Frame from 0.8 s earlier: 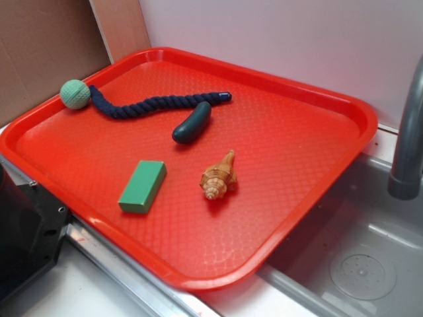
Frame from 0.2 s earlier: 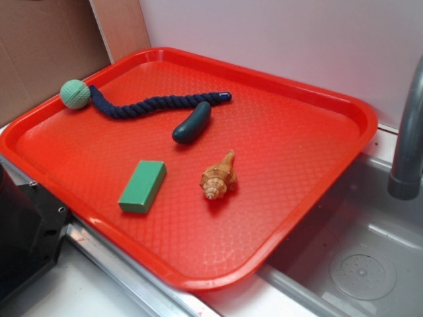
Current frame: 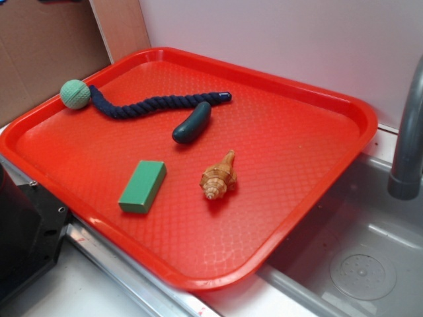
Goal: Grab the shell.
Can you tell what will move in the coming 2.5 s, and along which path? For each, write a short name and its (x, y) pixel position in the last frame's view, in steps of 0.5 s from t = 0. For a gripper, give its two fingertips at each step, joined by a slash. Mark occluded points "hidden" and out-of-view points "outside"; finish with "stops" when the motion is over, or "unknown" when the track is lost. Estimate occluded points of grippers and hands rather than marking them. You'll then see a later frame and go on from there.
brown spiral seashell: (219, 177) (219, 177) (219, 177) (219, 177) (221, 176) (228, 174)
robot's right gripper: (5, 5)/(64, 5) (69, 40)/(139, 23) (160, 110)/(227, 100) (187, 167)/(250, 167) (198, 187)/(256, 192) (213, 191)/(259, 195)

